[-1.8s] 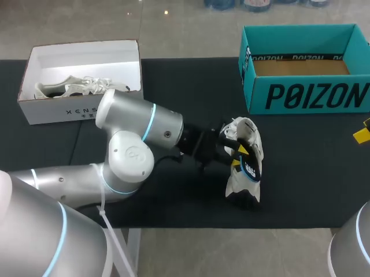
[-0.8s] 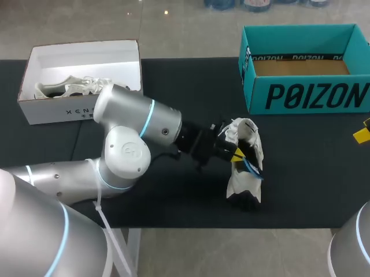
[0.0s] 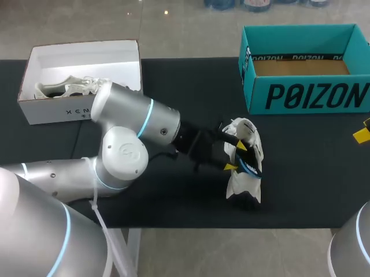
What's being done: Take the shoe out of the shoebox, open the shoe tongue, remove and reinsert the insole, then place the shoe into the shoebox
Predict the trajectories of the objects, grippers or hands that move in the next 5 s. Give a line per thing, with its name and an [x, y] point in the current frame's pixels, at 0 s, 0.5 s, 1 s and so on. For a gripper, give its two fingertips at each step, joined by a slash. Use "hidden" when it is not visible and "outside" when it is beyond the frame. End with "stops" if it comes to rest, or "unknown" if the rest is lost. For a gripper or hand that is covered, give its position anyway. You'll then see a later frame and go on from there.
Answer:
left gripper: [238, 168]/[247, 151] [238, 167]/[246, 154] [239, 166]/[246, 157] [240, 164]/[245, 160] [240, 169]/[247, 157] [242, 172]/[248, 160] [244, 170]/[248, 164] [242, 165]/[245, 161] [237, 164]/[245, 150] [229, 163]/[247, 145] [220, 162]/[247, 146]

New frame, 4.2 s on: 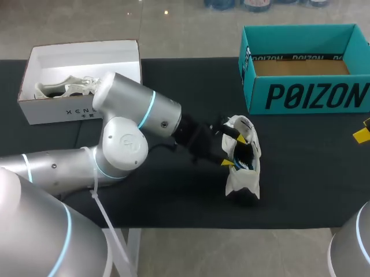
left gripper: [235, 164]/[247, 144] [226, 163]/[247, 146] [216, 161]/[247, 147] [223, 161]/[245, 154] [228, 162]/[242, 160] [232, 165]/[240, 163] [235, 167]/[238, 167] [239, 168]/[242, 168] [242, 170]/[246, 170] [243, 173]/[247, 173] [243, 174]/[247, 174]

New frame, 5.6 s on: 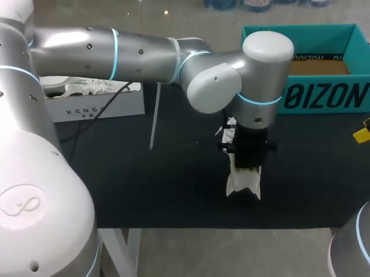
left gripper: [243, 175]/[247, 175] [245, 177]/[249, 177] [245, 162]/[250, 162] [238, 161]/[255, 162] [233, 161]/[259, 163] [231, 160]/[264, 161] [232, 158]/[264, 159] [232, 155]/[265, 156] [230, 146]/[263, 147] [236, 135]/[255, 135] [241, 129]/[247, 129]

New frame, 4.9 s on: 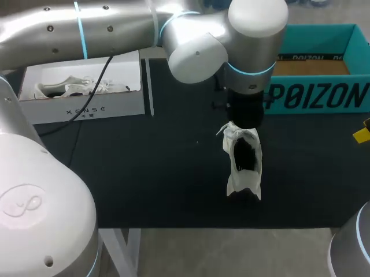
white and black sneaker: [243, 160] [243, 160] [243, 160] [243, 160] [243, 160] [243, 160] [243, 160] [243, 160] [243, 160] [242, 158] [236, 151]
left gripper: [242, 125]/[247, 126] [239, 144]/[247, 143] [227, 146]/[255, 133] [222, 150]/[251, 127] [222, 166]/[243, 135] [230, 170]/[239, 134] [244, 180]/[241, 146] [253, 190]/[243, 157] [252, 193]/[243, 163] [250, 189]/[245, 171] [241, 179]/[240, 172]

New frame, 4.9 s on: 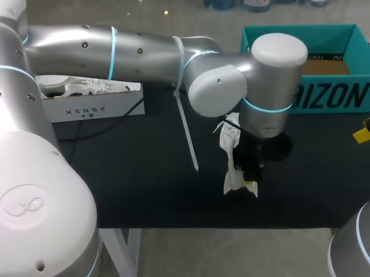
white and black sneaker: [240, 156] [219, 130] [192, 115] [175, 103] [164, 92] [143, 79] [130, 74] [125, 70] [94, 52] [71, 45] [69, 47]
black insole with blue edge: [241, 157] hidden hidden hidden [165, 96] [142, 82] [128, 77] [123, 73] [91, 56] [68, 48] [66, 50]
left gripper: [248, 185]/[246, 178] [215, 154]/[216, 148] [187, 140]/[188, 134] [165, 129]/[167, 123] [142, 115]/[145, 110] [106, 93]/[112, 89] [90, 87]/[96, 83] [82, 80]/[88, 77] [45, 55]/[51, 53] [21, 43]/[27, 42] [20, 43]/[26, 43]

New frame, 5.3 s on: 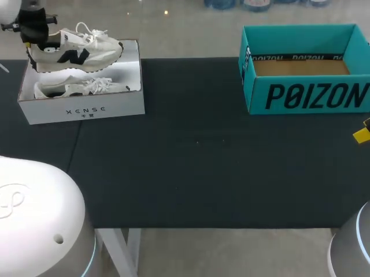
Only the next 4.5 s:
white and black sneaker: [75, 53] [86, 62] [90, 67] stops
black insole with blue edge: [73, 55] [83, 64] [88, 68] stops
left gripper: [28, 48]/[34, 47] [40, 56]/[45, 55] [45, 62]/[50, 61] [49, 64]/[59, 62] [54, 63]/[75, 58] [59, 62]/[91, 54] [60, 63]/[91, 55] [54, 62]/[87, 55] [27, 70]/[60, 65] [20, 85]/[53, 81]

